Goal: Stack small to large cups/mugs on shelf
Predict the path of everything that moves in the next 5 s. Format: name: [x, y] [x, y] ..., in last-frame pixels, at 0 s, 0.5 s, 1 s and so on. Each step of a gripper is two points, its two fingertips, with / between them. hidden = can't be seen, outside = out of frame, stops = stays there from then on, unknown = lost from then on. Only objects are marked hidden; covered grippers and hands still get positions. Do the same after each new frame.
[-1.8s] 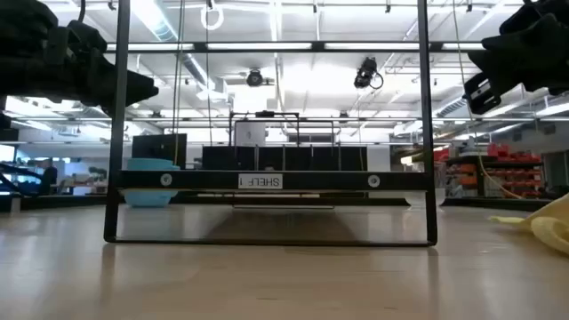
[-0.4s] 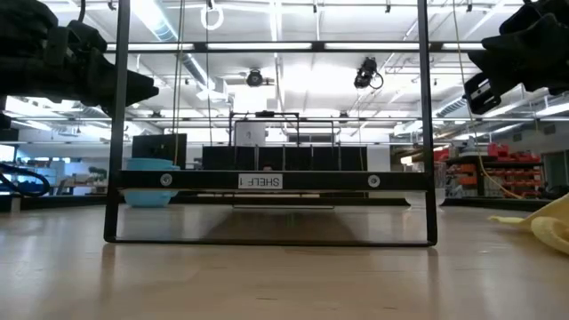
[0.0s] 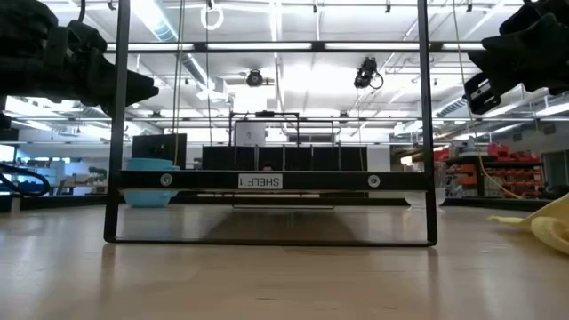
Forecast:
robot's left gripper: [157, 91]/[152, 83] [157, 91]/[153, 83] [158, 95]/[156, 77] [159, 68]/[156, 50] [133, 9]/outside outside outside [155, 11]/[156, 0] [153, 17]/[154, 8] [150, 26]/[151, 17] [149, 28]/[151, 19]
robot's right gripper: [480, 49]/[468, 59] [480, 49]/[468, 59] [480, 49]/[468, 59] outside outside outside/[451, 7] [464, 35]/[470, 38] [463, 72]/[470, 74] [444, 112]/[451, 113] [445, 146]/[453, 148] [436, 165]/[444, 167]

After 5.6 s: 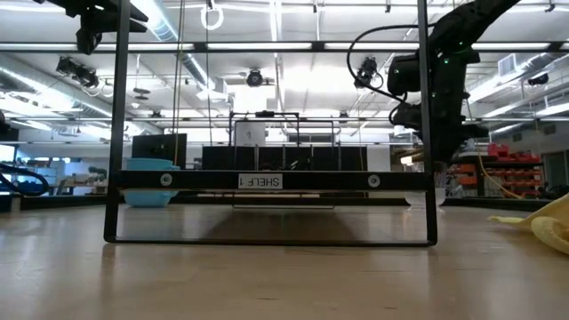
clear glass mug: [424, 185] [422, 184] [405, 161] [357, 116] [322, 108] [300, 126] [288, 140] [286, 148] [286, 150] stops
robot's left gripper: [149, 30]/[150, 21] [149, 30]/[150, 21] [149, 30]/[150, 22] [149, 31]/[150, 23] [149, 32]/[150, 26] [155, 58]/[157, 53] [164, 79]/[167, 76] [167, 89]/[170, 86] stops
robot's right gripper: [433, 171]/[437, 172] [433, 171]/[433, 171] [424, 150]/[424, 150] [387, 106]/[387, 106] [354, 95]/[354, 95] [320, 110]/[320, 110] [311, 126]/[311, 126] [312, 138]/[312, 138] [312, 139]/[313, 139] [310, 140]/[315, 141] [303, 133]/[312, 135]

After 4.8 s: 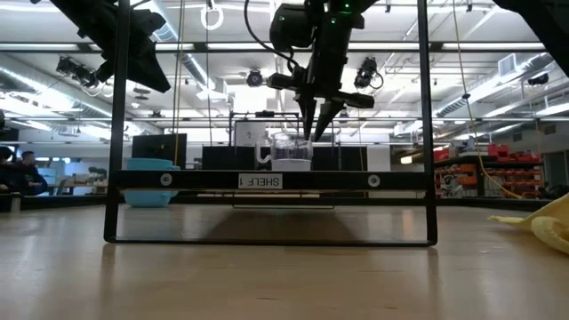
robot's left gripper: [167, 90]/[170, 88] [191, 83]/[193, 80] [228, 121]/[230, 118] [257, 139]/[261, 136] [259, 148]/[262, 145] [257, 149]/[259, 147] [260, 138]/[263, 135] [220, 100]/[222, 98] [152, 98]/[153, 98] [128, 135]/[137, 135] [133, 163]/[146, 163]
robot's right gripper: [308, 139]/[316, 141] [311, 106]/[318, 108] [347, 127]/[350, 129] [327, 136]/[328, 137] [313, 148]/[313, 148] [309, 145]/[310, 145] [313, 143]/[313, 143] [330, 89]/[330, 90] [355, 84]/[355, 84] [376, 98]/[377, 101] [377, 93]/[380, 97]

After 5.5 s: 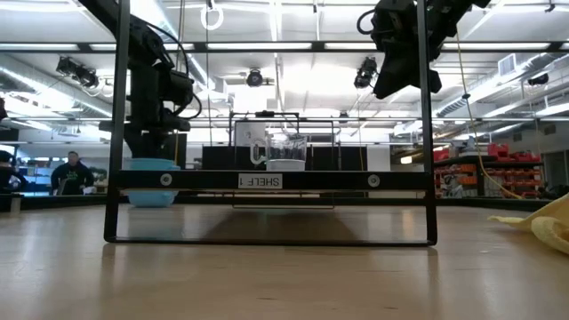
light blue mug: [153, 182] [151, 181] [139, 171] [111, 149] [109, 154] [123, 177] [126, 177] stops
robot's left gripper: [143, 166]/[149, 166] [148, 166]/[148, 166] [150, 147]/[150, 147] [132, 123]/[132, 123] [141, 136]/[140, 136] [159, 153]/[158, 153] [164, 150]/[159, 149] [147, 110]/[148, 109] [119, 83]/[123, 83] [109, 121]/[113, 121] [99, 135]/[114, 133]
robot's right gripper: [377, 94]/[379, 98] [377, 94]/[379, 98] [377, 94]/[379, 98] [378, 93]/[379, 97] [379, 92]/[380, 96] [381, 91]/[383, 96] [381, 91]/[382, 96] [382, 92]/[383, 96] [393, 98]/[395, 103] [404, 104]/[406, 108] [402, 104]/[403, 108]

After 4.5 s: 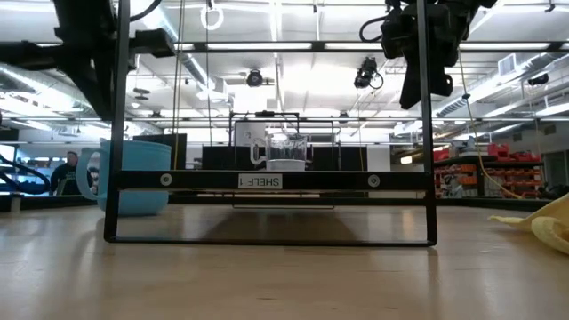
light blue mug: [130, 177] [130, 177] [130, 177] [134, 177] [148, 172] [167, 134] [185, 78] [208, 77] [236, 105] [259, 125] [270, 135]
robot's left gripper: [109, 121]/[113, 121] [99, 135]/[114, 133] [93, 150]/[114, 148] [106, 154]/[118, 153] [123, 157]/[125, 157] [161, 122]/[161, 122] [173, 64]/[173, 64] [203, 73]/[203, 73] [249, 90]/[249, 90] [271, 113]/[271, 113] [275, 125]/[275, 124]
robot's right gripper: [404, 104]/[406, 108] [402, 104]/[403, 108] [399, 103]/[400, 106] [399, 102]/[400, 106] [399, 102]/[400, 106] [399, 102]/[400, 106] [398, 102]/[400, 106] [394, 100]/[396, 104] stops

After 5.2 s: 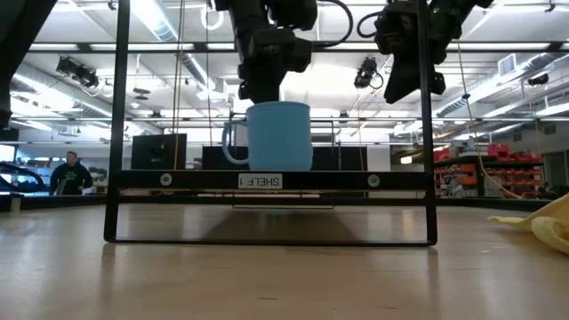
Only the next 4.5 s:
robot's left gripper: [275, 124]/[275, 124] [271, 131]/[271, 130] [273, 132]/[275, 130] [286, 99]/[290, 94] [197, 94]/[200, 91] [190, 128]/[193, 126] [207, 141]/[210, 138] [221, 135]/[225, 132] [226, 144]/[229, 141] [197, 137]/[200, 134]
robot's right gripper: [388, 99]/[390, 103] [385, 97]/[387, 101] [385, 97]/[387, 101] [385, 97]/[387, 101] [395, 97]/[397, 102] [381, 89]/[382, 93] [346, 113]/[347, 117] [327, 135]/[328, 139] [326, 138]/[328, 141] [336, 120]/[338, 125]

